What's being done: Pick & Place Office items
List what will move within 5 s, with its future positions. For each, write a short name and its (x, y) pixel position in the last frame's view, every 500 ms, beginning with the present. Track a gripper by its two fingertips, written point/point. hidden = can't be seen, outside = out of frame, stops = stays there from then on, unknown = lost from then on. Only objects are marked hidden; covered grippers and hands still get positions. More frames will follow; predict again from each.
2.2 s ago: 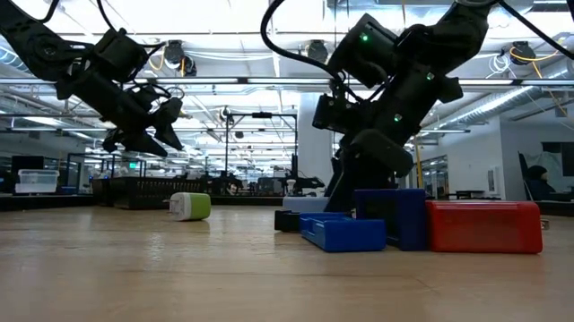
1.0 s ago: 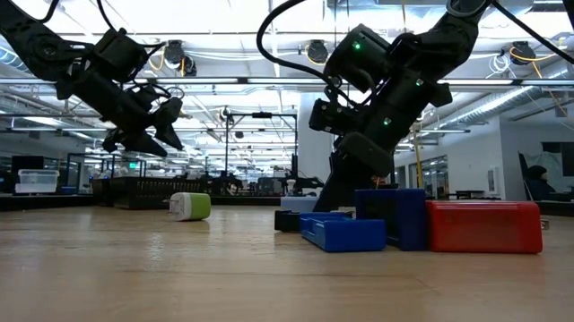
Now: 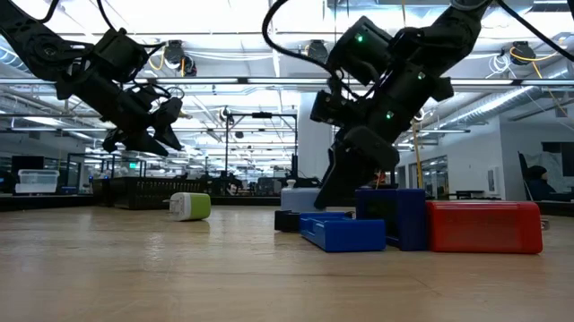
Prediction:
light grey charger: (305, 199) (293, 146) (290, 112) (295, 103) (291, 86) (287, 75) (289, 73) (289, 70) (288, 68) stops
robot's left gripper: (170, 154)/(182, 149) (172, 154)/(183, 148) (201, 127)/(209, 117) (218, 80)/(211, 66) (221, 83)/(221, 60) (248, 90)/(254, 62) (285, 79)/(291, 49) (282, 81)/(292, 53) (281, 82)/(292, 53) (279, 87)/(290, 60) (284, 75)/(292, 44)
robot's right gripper: (317, 202)/(316, 198) (301, 154)/(300, 152) (300, 116)/(302, 109) (303, 113)/(304, 101) (296, 92)/(298, 78) (292, 83)/(295, 70) (293, 86)/(296, 72) (293, 81)/(298, 67) stops

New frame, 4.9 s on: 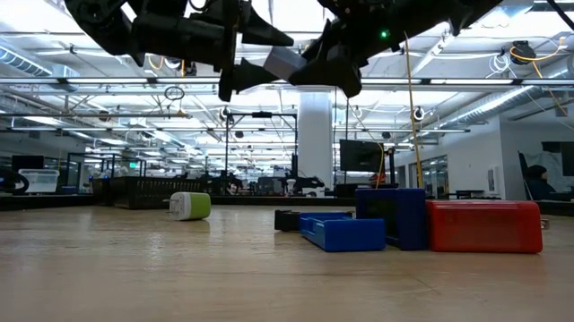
light grey charger: (286, 64) (286, 67) (287, 70) (286, 71) (283, 74) (247, 87) (185, 118) (137, 147) (122, 160) hidden hidden
robot's left gripper: (284, 74)/(293, 43) (282, 81)/(292, 50) (284, 75)/(290, 57) (284, 74)/(289, 59) (284, 71)/(288, 61) (249, 85)/(256, 81) (177, 116)/(185, 114) (136, 145)/(147, 144) (123, 151)/(135, 150) (120, 153)/(132, 153) (112, 149)/(129, 150)
robot's right gripper: (292, 79)/(297, 65) (292, 79)/(297, 66) (293, 80)/(298, 66) (293, 80)/(298, 67) (290, 78)/(301, 69) stops

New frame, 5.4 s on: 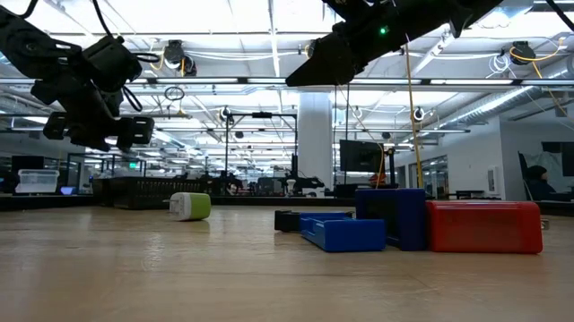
red charger: (484, 226) (484, 226) (484, 226) (484, 226) (484, 228) (500, 231) (466, 224) (446, 220) (445, 220) (421, 193) (361, 125)
robot's left gripper: (110, 149)/(130, 150) (116, 151)/(132, 151) (157, 140)/(171, 137) (176, 128)/(190, 120) (189, 111)/(203, 99) (191, 106)/(205, 92) (192, 106)/(205, 91) (196, 110)/(208, 95) (197, 108)/(208, 93) (209, 84)/(213, 68) (210, 81)/(213, 64)
robot's right gripper: (288, 81)/(301, 73) (288, 81)/(301, 73) (298, 82)/(291, 94) (435, 133)/(394, 159) (502, 186)/(445, 200) (551, 158)/(469, 194) (468, 266)/(428, 247) (446, 243)/(421, 223) (461, 252)/(433, 233) (458, 240)/(437, 230) (362, 125)/(357, 116)

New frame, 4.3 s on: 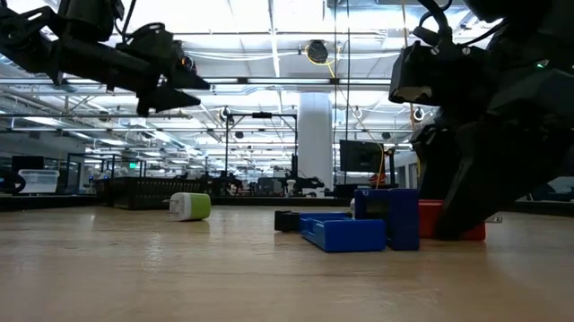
red charger: (445, 220) (385, 152) (329, 104) (300, 90) (299, 87) (298, 85) (299, 87) (315, 99) (342, 113) (371, 128) (381, 133)
robot's left gripper: (203, 99)/(211, 85) (210, 80)/(213, 65) (222, 106)/(229, 84) (254, 117)/(270, 92) (271, 90)/(282, 56) (296, 97)/(310, 64) (300, 98)/(314, 67) (259, 79)/(272, 65) (219, 102)/(231, 98) (195, 96)/(203, 84) (187, 100)/(193, 89)
robot's right gripper: (459, 252)/(434, 235) (407, 161)/(394, 156) (308, 114)/(308, 104) (298, 103)/(299, 89) (295, 96)/(296, 84) (294, 94)/(295, 81) (294, 94)/(296, 82) (312, 107)/(313, 99) (336, 128)/(338, 127) (365, 130)/(368, 131) (373, 131)/(376, 135)

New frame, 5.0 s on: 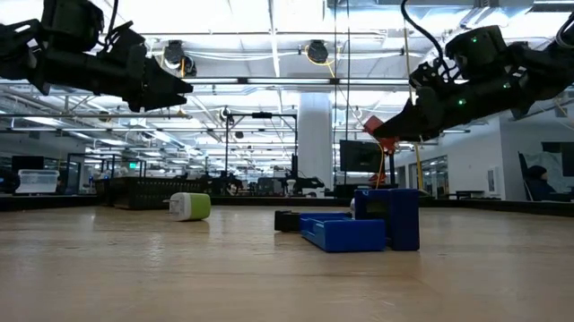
red charger: (381, 133) (379, 131) (377, 131) (383, 93) hidden hidden hidden hidden (355, 38) (354, 76) (347, 48)
robot's left gripper: (187, 100)/(193, 89) (188, 93)/(194, 76) stops
robot's right gripper: (373, 131)/(376, 135) (372, 130)/(375, 135) (367, 136)/(368, 145) (379, 85)/(364, 106) outside outside outside outside (339, 54)/(335, 58) (350, 84)/(356, 73) (337, 50)/(335, 56)

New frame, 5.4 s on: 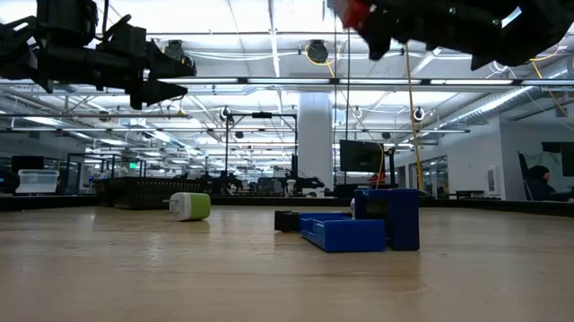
red charger: (352, 11) (352, 13) (317, 93) (311, 123) (305, 103) (301, 96) (298, 97) (274, 100) (218, 107) (163, 113) (142, 141)
robot's left gripper: (188, 90)/(194, 72) (191, 89)/(194, 66) (208, 95)/(209, 62) (257, 119)/(265, 89) (292, 107)/(302, 79) (295, 99)/(302, 80) (297, 93)/(300, 84) (290, 103)/(294, 95) (238, 86)/(243, 81) (154, 107)/(162, 104) (132, 140)/(142, 140)
robot's right gripper: outside/(336, 7) outside/(335, 14) (310, 96)/(309, 101) (307, 133)/(311, 116) (297, 107)/(303, 88) (294, 102)/(300, 84) (289, 100)/(300, 86) (305, 92)/(319, 84) (307, 93)/(320, 87) (303, 87)/(316, 83) (298, 86)/(310, 84)

